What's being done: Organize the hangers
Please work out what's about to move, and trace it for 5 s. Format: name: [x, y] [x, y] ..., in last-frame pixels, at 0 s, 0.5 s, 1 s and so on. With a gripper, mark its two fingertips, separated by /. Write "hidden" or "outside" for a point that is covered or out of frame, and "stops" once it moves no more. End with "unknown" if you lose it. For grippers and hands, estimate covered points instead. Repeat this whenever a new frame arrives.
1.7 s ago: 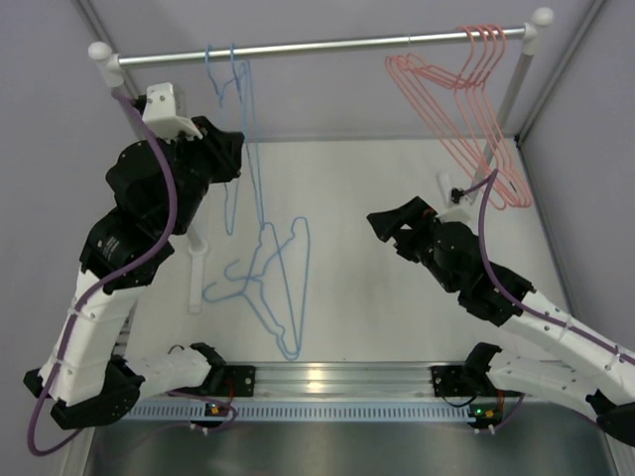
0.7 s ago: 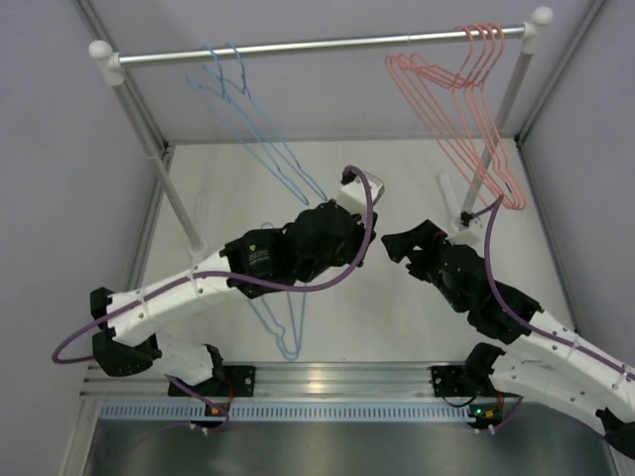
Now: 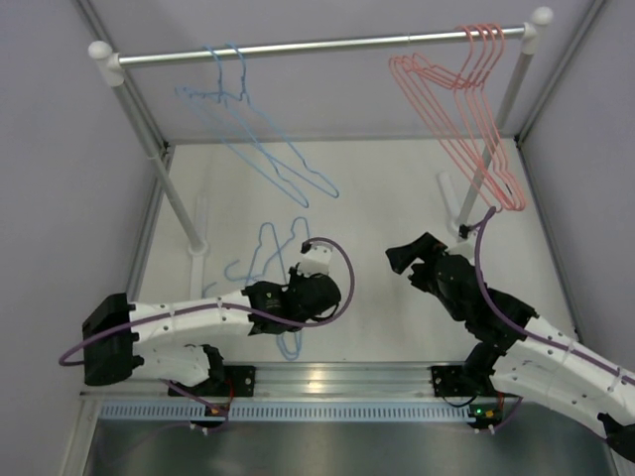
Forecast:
blue wire hanger: [281, 284] [280, 284] [279, 285] [279, 286] [279, 286] [279, 286] [284, 283] [291, 281] [307, 289] [314, 295] [317, 297]
robot's left gripper: [309, 288]/[316, 290] [270, 287]/[275, 286] [266, 296]/[271, 295] [261, 299]/[271, 295] [255, 298]/[266, 293] [254, 300]/[262, 296] [260, 296]/[260, 296] [271, 291]/[271, 291] [284, 296]/[284, 296] [293, 297]/[293, 297] [295, 299]/[295, 299]
robot's right gripper: [389, 250]/[412, 264] [389, 258]/[412, 271] [390, 263]/[413, 276] [391, 264]/[413, 278] [390, 268]/[412, 281] [390, 268]/[412, 281] [390, 270]/[412, 283] [364, 272]/[390, 281] [316, 257]/[343, 264] [292, 263]/[316, 273] [295, 254]/[313, 267]

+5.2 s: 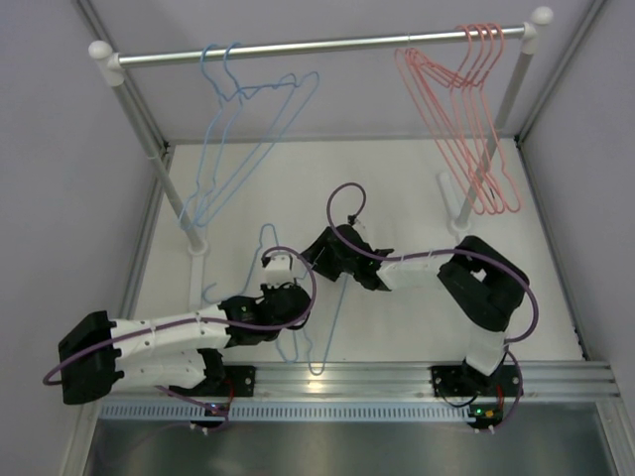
blue wire hanger: [317, 297] [343, 289] [347, 293] [343, 284] [339, 277] [334, 271] [331, 269] [343, 277] [348, 284] [341, 279] [334, 269]
robot's left gripper: [296, 300]/[296, 300] [301, 300]/[301, 300] [305, 304]/[317, 306] [316, 301]/[331, 305] [324, 301]/[338, 304] [329, 296]/[333, 297] [314, 289]/[314, 289] [314, 292]/[314, 292] [315, 293]/[328, 298] [329, 302]/[344, 309] [337, 305]/[337, 305]
robot's right gripper: [300, 256]/[312, 266] [310, 263]/[310, 263] [319, 267]/[319, 267] [316, 253]/[317, 253] [317, 248]/[317, 249] [319, 241]/[319, 242] [322, 238]/[322, 238] [323, 242]/[324, 242] [328, 253]/[328, 253] [325, 247]/[325, 247] [327, 239]/[327, 240]

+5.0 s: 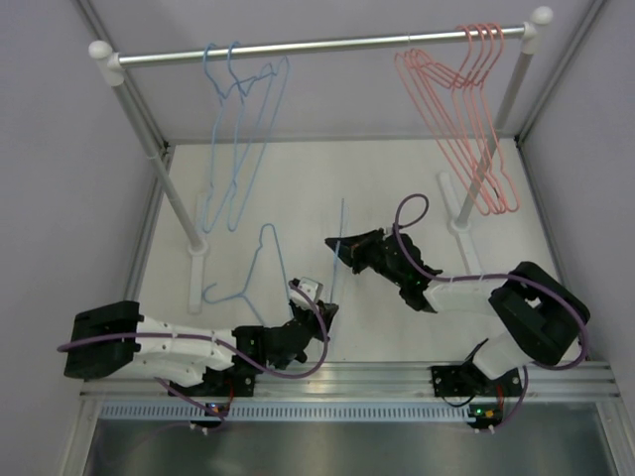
blue wire hanger: [334, 269] [328, 260] [343, 247] [342, 214] [316, 165] [304, 127] [288, 114] [280, 111] [279, 113] [272, 134] [274, 132]
robot's left gripper: [337, 305]/[337, 305] [330, 294]/[330, 294] [341, 282]/[341, 282] [343, 254]/[343, 254] [315, 199]/[315, 199] [308, 158]/[308, 158] [293, 139]/[293, 139] [285, 136]/[285, 136] [285, 139]/[285, 139] [274, 141]/[279, 141] [260, 151]/[267, 151]
robot's right gripper: [327, 239]/[327, 240] [334, 219]/[338, 239] [363, 228]/[373, 245] [388, 227]/[396, 244] [395, 227]/[404, 243] [394, 224]/[404, 240] [395, 222]/[406, 238] [394, 222]/[405, 238] [393, 223]/[404, 238] [393, 223]/[404, 238] [386, 225]/[400, 240]

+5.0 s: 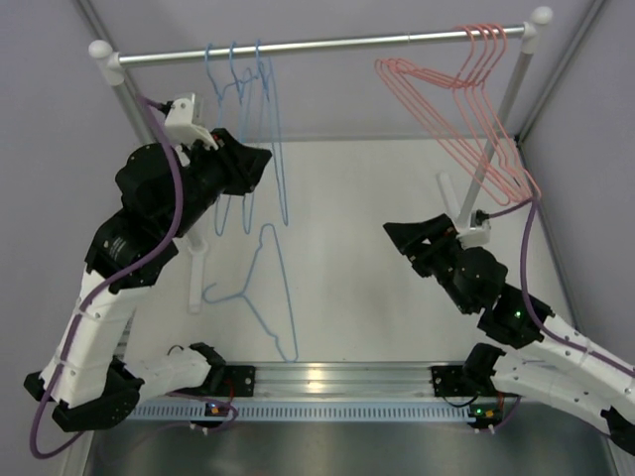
blue wire hanger: [274, 132] [273, 138] [263, 133] [272, 135] [261, 129] [269, 136] [273, 135] [271, 135] [282, 131] stops
blue wire hanger: [262, 293] [262, 293] [262, 293] [262, 293] [262, 293] [267, 292] [298, 291] [327, 289] [343, 285] [353, 280] [363, 276]
robot's left gripper: [260, 151]/[267, 151] [213, 176]/[222, 177] [174, 198]/[185, 199] [178, 200]/[188, 200] [185, 203]/[196, 203] [223, 220]/[232, 221] [255, 254]/[262, 256] [261, 265]/[267, 267] stops
robot's right gripper: [386, 225]/[400, 240] [316, 261]/[342, 265] [266, 309]/[286, 302] [264, 329]/[278, 320] [260, 335]/[271, 327] [267, 331]/[268, 330] [300, 329]/[301, 329] [326, 325]/[327, 324] [348, 313]/[348, 313] [370, 297]/[370, 297] [385, 285]/[385, 285]

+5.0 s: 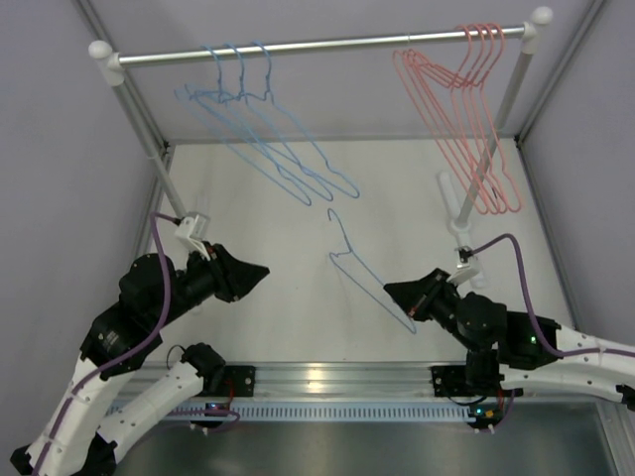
blue wire hanger: [287, 129] [287, 127] [283, 129] [280, 133] [273, 136] [269, 135] [270, 134] [266, 129] [276, 131] [276, 133] [281, 131]
blue wire hanger: [363, 276] [374, 269] [379, 261] [378, 219] [370, 178] [355, 143] [337, 122] [306, 119] [306, 128] stops
robot's left gripper: [261, 267]/[268, 268] [273, 278]/[279, 279] [286, 291]/[292, 291] [288, 293]/[293, 293] [288, 294]/[293, 294] [289, 295]/[294, 295] [289, 297]/[293, 297] stops
robot's right gripper: [387, 284]/[387, 284] [398, 277]/[398, 277] [402, 270]/[403, 270] [401, 232]/[401, 232] [399, 198]/[399, 198] [389, 167]/[389, 168] [366, 140]/[366, 140] [323, 143]/[324, 143] [314, 158]/[315, 158] [321, 162]/[325, 165] [323, 168]/[336, 176]

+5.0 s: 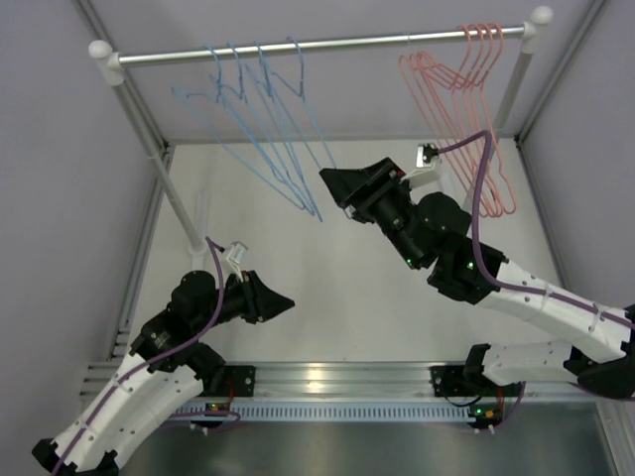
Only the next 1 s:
robot's right gripper: [324, 170]/[337, 177] [357, 195]/[371, 203] [359, 246]/[385, 251]

